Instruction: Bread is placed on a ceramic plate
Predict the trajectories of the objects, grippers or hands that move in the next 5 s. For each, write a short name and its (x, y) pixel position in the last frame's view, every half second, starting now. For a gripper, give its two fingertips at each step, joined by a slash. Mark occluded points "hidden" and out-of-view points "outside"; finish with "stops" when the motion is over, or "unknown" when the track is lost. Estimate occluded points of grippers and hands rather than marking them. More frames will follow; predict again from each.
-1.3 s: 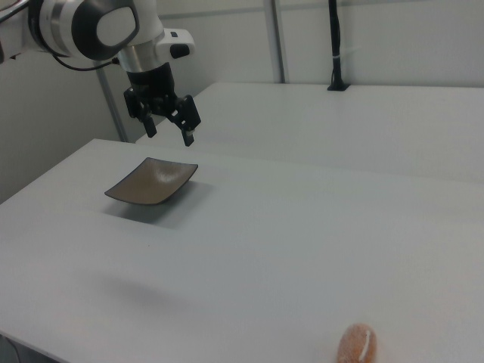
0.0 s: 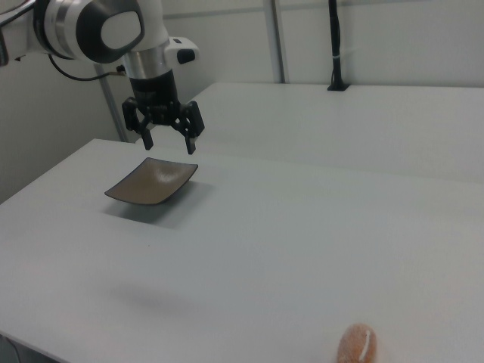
oval bread roll: (356, 349) (356, 349) (356, 349) (356, 349) (356, 349) (356, 349) (355, 349) (354, 349) (345, 339) (296, 275) (247, 211)
gripper: (191, 152)/(152, 148) (221, 166)/(178, 164) (297, 192)/(249, 188) (364, 257)/(312, 248) (378, 316)/(327, 308) (380, 343)/(330, 337) (381, 355)/(332, 348) (373, 361)/(338, 357) (364, 360)/(350, 358) (347, 312)/(333, 311) (280, 212)/(267, 212)

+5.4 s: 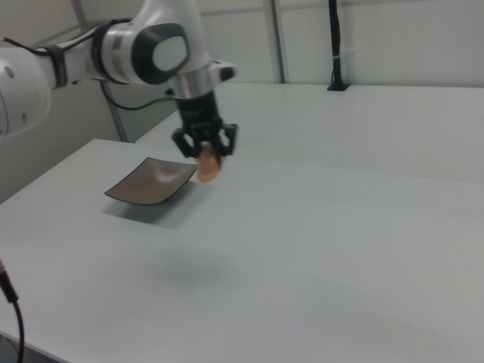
oval bread roll: (209, 161) (160, 154) (158, 164) (155, 175) (154, 183) stops
gripper: (220, 171)/(209, 171) (170, 160)/(161, 161) (161, 166)/(152, 166) (158, 182)/(149, 182) (162, 187)/(151, 186) (165, 187)/(148, 185) (168, 184)/(143, 182) (158, 155)/(133, 151) (129, 130)/(104, 124) (133, 141)/(104, 133) (166, 140)/(131, 135)

